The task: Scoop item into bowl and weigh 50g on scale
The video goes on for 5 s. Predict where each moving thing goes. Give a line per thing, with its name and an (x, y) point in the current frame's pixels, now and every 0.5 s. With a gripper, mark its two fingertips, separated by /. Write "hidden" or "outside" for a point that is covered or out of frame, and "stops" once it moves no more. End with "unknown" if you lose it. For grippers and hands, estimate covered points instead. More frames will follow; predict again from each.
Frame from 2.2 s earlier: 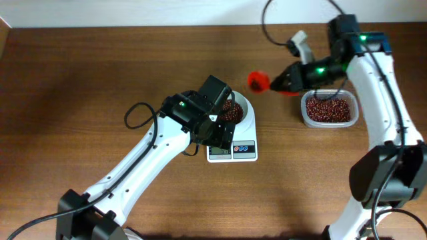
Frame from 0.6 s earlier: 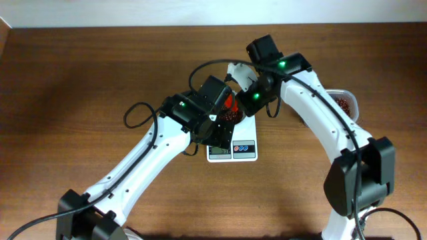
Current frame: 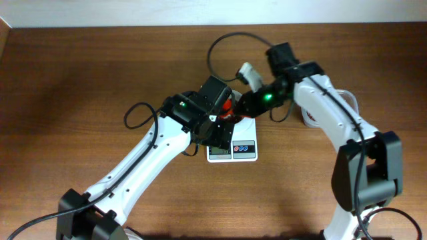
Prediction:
red plastic scoop: (234, 110) (245, 93) (251, 83) (244, 91) (259, 81) (307, 76) (329, 91) (286, 99) (237, 105) stops
robot's right gripper: (236, 111)/(236, 111) (254, 93)/(254, 93) (258, 88)/(258, 88) (245, 95)/(245, 95) (255, 85)/(255, 85) (324, 83)/(324, 83) (339, 92)/(340, 92) (239, 99)/(239, 99) (237, 111)/(237, 110) (241, 105)/(241, 105) (242, 104)/(242, 104)

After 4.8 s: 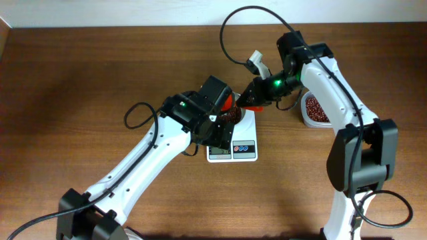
red plastic scoop: (238, 104) (236, 107) (238, 105) (237, 108) (238, 108) (241, 102) (245, 99) (241, 98) (242, 97) (255, 97) (309, 106)
robot's right gripper: (240, 104)/(240, 104) (240, 110)/(240, 110) (241, 116)/(241, 116) (241, 112)/(241, 112) (240, 114)/(240, 113) (244, 106)/(244, 106) (251, 102)/(252, 102) (242, 105)/(242, 105) (243, 104)/(243, 103) (257, 96)/(257, 96) (341, 109)/(341, 109)

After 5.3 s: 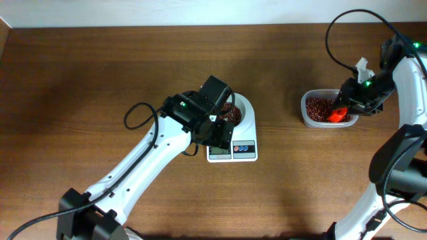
red plastic scoop: (341, 112) (334, 118) (334, 119) (336, 121) (346, 119) stops
robot's right gripper: (334, 107)/(346, 112) (327, 99)/(355, 109) (294, 114)/(323, 118) (314, 126)/(345, 137) (315, 117)/(344, 127) (314, 119)/(344, 128) (320, 111)/(351, 119) (328, 104)/(364, 111) (335, 114)/(373, 121) (319, 111)/(353, 114) (297, 135)/(329, 133)

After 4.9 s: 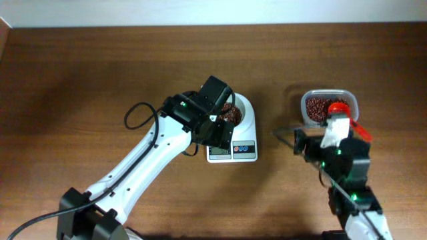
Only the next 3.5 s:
robot's left gripper: (192, 132)/(225, 139) (192, 132)/(225, 139) (192, 132)/(225, 139) (192, 132)/(225, 139) (131, 122)/(169, 119) (121, 140)/(153, 140) (122, 146)/(155, 145) (122, 146)/(155, 145)
robot's right gripper: (297, 126)/(329, 124) (288, 155)/(320, 147) (288, 152)/(322, 142) stops

